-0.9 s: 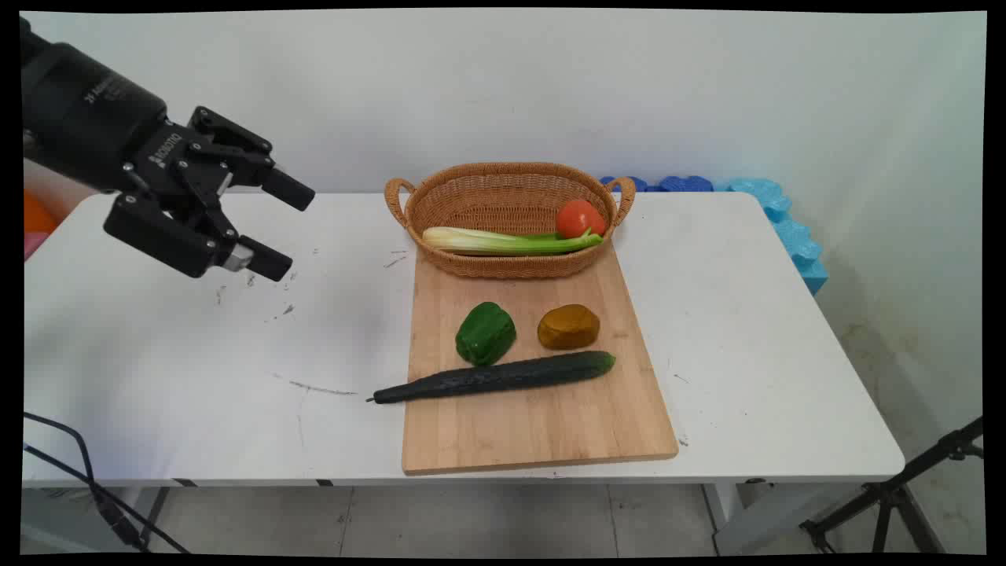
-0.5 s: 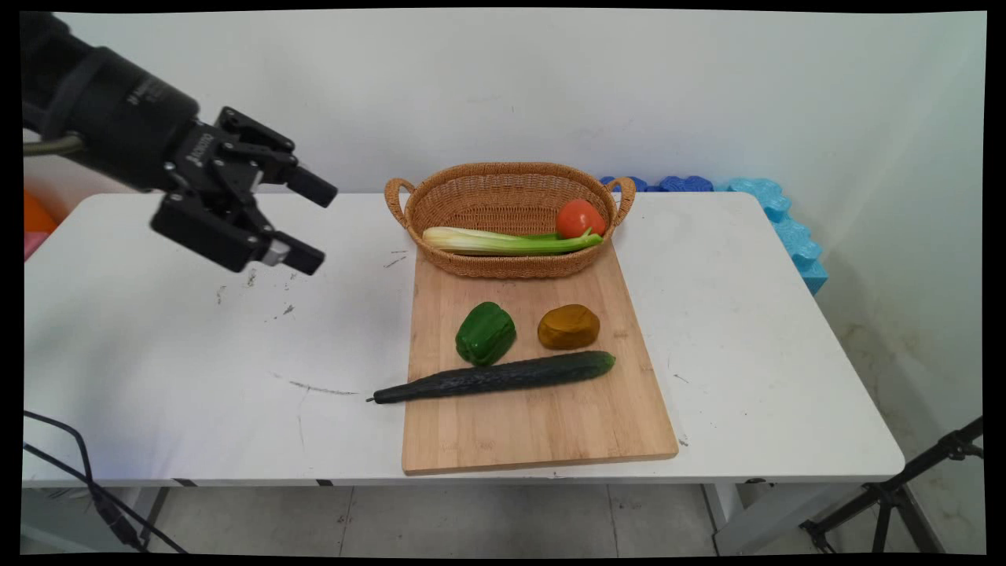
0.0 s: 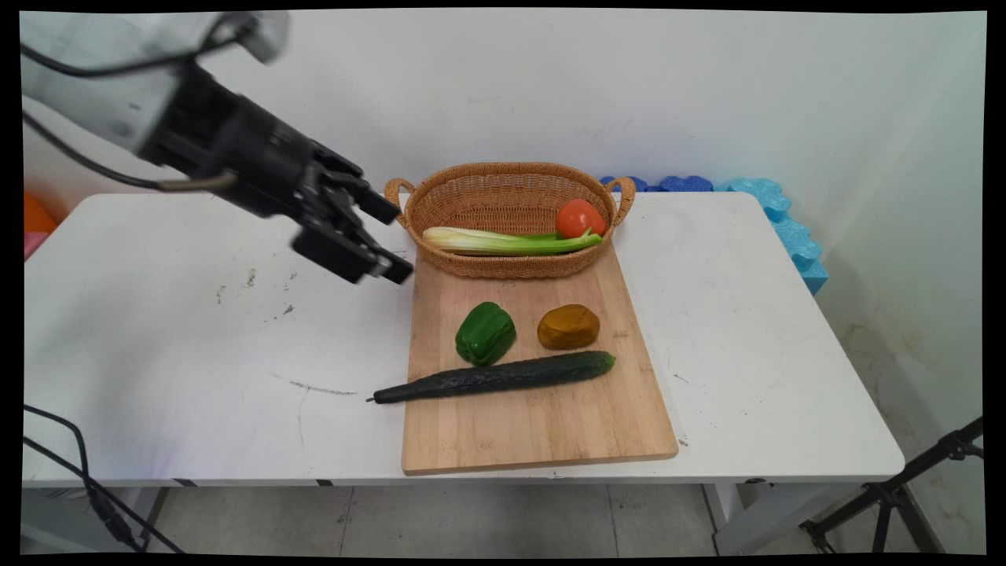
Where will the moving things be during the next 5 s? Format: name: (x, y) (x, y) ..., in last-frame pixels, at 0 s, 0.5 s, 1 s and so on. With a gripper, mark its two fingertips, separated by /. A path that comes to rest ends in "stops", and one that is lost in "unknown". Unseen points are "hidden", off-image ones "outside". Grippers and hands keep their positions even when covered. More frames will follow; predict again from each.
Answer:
dark green cucumber: (498, 377) (498, 377) (498, 377) (498, 377) (498, 377) (498, 377) (498, 375) (500, 359) (502, 342) (499, 318) (481, 265)
black robot gripper: (393, 217)/(407, 275) (444, 263)/(465, 320) (479, 299)/(496, 352) (510, 333)/(522, 380) (514, 341)/(525, 388) (516, 348)/(527, 394) (517, 352)/(528, 396) (518, 337)/(527, 373) (519, 322)/(526, 349) (517, 299)/(522, 319) (501, 246)/(505, 264)

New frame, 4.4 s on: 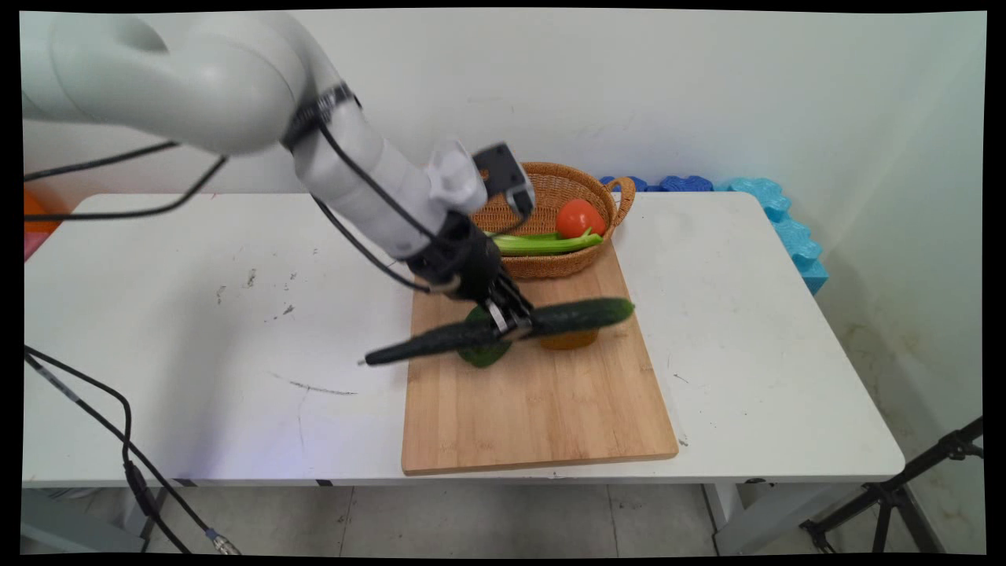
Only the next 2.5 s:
dark green cucumber: (503, 329) (485, 276) (467, 223) (453, 181) (461, 191) (467, 198)
black robot gripper: (520, 310)/(525, 330) (504, 257)/(508, 275) (488, 204)/(491, 220) (476, 163)/(480, 177) (487, 173)/(492, 187) (497, 181)/(501, 195)

